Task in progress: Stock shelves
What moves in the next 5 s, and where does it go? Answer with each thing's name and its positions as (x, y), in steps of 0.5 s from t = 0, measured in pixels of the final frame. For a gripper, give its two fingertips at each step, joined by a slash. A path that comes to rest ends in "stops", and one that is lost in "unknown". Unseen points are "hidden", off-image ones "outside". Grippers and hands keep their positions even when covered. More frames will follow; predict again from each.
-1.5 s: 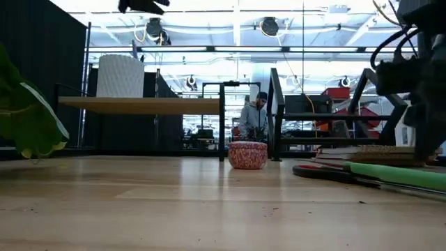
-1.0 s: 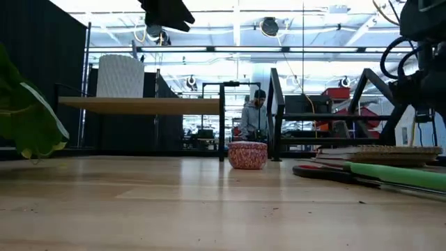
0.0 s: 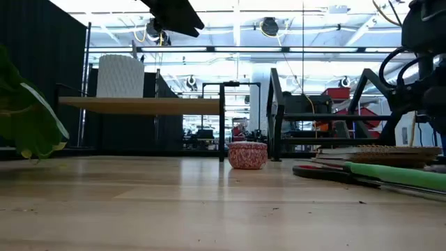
lavender pen: (442, 169) (411, 141) (381, 113) (355, 88) (344, 76) (333, 63) (322, 50) (312, 35) (302, 20) stops
left gripper: (204, 27)/(199, 36) (216, 24)/(211, 34) (228, 21)/(223, 33) (239, 17)/(235, 31) (245, 14)/(241, 28) (252, 10)/(247, 25) (264, 8)/(258, 25) (284, 10)/(276, 27) (304, 11)/(295, 29) (310, 13)/(303, 24) (311, 15)/(307, 21)
right gripper: (445, 169)/(445, 167) (402, 134)/(404, 134) (358, 98)/(361, 101) (322, 66)/(326, 72) (316, 52)/(319, 58) (309, 38)/(313, 44) (304, 25)/(307, 31) (300, 14)/(304, 17) (296, 2)/(300, 3) (295, 0)/(299, 2) (293, 1)/(298, 7)

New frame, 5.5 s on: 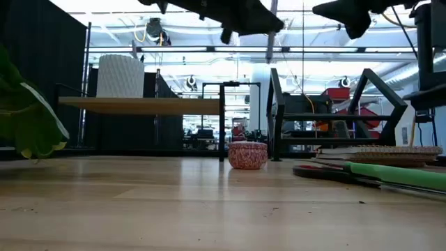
lavender pen: (272, 24) (249, 17) (198, 4) (138, 5) (118, 12) (130, 50) (128, 71) (127, 75) stops
left gripper: (284, 24)/(281, 29) (260, 19)/(256, 24) (222, 3)/(220, 8) outside (122, 10)/(116, 16) (135, 35)/(130, 39) (144, 36)/(139, 49) (155, 15)/(145, 24) (182, 12)/(175, 22) (199, 21)/(193, 32) (205, 26)/(199, 36)
right gripper: (312, 8)/(316, 12) (334, 29)/(325, 47) (333, 76)/(329, 88) (328, 107)/(329, 116) (324, 112)/(323, 120) (323, 109)/(322, 118) (323, 108)/(322, 117) (342, 112)/(343, 118) (422, 145)/(426, 142) (444, 159)/(445, 153) (445, 155)/(445, 150)

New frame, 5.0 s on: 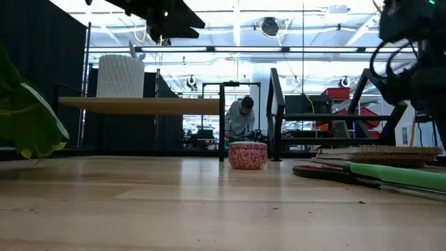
blue pen: hidden hidden hidden (443, 168) (438, 169) (428, 168) (412, 161) (385, 146) (334, 114) (282, 62) (248, 16)
left gripper: (205, 26)/(199, 36) (206, 30)/(201, 40) (207, 31)/(201, 42) (207, 31)/(201, 42) (207, 31)/(201, 41) (207, 30)/(202, 40) (208, 28)/(203, 38) (209, 26)/(203, 37) (209, 23)/(204, 35) (216, 21)/(212, 35) (230, 17)/(227, 34)
right gripper: (445, 155)/(445, 150) (445, 161)/(445, 156) (445, 166)/(445, 160) (443, 167)/(445, 163) (424, 172)/(432, 167) (416, 171)/(422, 167) (397, 165)/(402, 160) (359, 146)/(364, 139) (305, 102)/(310, 95) (263, 46)/(267, 44) (241, 2)/(244, 5)

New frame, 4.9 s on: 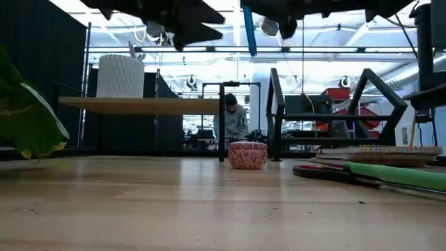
blue pen: (248, 17) (247, 13) (235, 13) (209, 11) (137, 3) (118, 17) (127, 52) (129, 62) (129, 66) (129, 70) (129, 71)
left gripper: (225, 20)/(222, 36) (251, 5)/(248, 25) (242, 9)/(239, 22) (220, 10)/(216, 15) outside (125, 26)/(117, 27) (135, 40)/(129, 43) (148, 34)/(142, 40) (162, 23)/(156, 31) (175, 13)/(169, 23) (188, 28)/(182, 38)
right gripper: (240, 2)/(244, 6) (241, 0)/(245, 1) (256, 0)/(257, 1) (280, 0)/(277, 1) (279, 27)/(278, 40) (265, 53)/(266, 66) (262, 48)/(263, 62) (304, 69)/(307, 78) (357, 96)/(362, 99) (410, 122)/(418, 120) (435, 136)/(439, 132)

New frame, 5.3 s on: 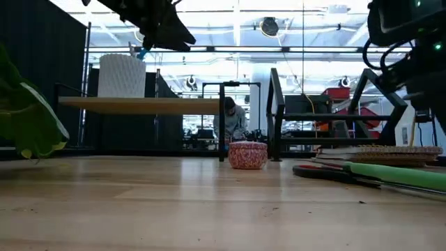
right gripper: (445, 143)/(445, 138) (445, 156)/(445, 151) (445, 163)/(445, 158) (445, 168)/(445, 163) (445, 168)/(445, 163) (445, 169)/(445, 165) (445, 170)/(445, 166) (443, 172)/(445, 168) (430, 171)/(436, 166) (393, 155)/(401, 152) (413, 129)/(422, 126)

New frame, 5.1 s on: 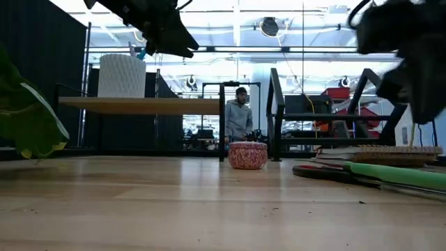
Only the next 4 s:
black and red scissors: (369, 179) (369, 179) (369, 179) (367, 179) (367, 179) (366, 179) (364, 179) (361, 179) (360, 178)
right gripper: (417, 123)/(427, 121) (414, 160)/(429, 162) (411, 172)/(423, 173) (408, 172)/(419, 174) (385, 129)/(393, 131) (365, 99)/(371, 101) (356, 122)/(363, 125) (346, 146)/(355, 148) (339, 165)/(348, 167)

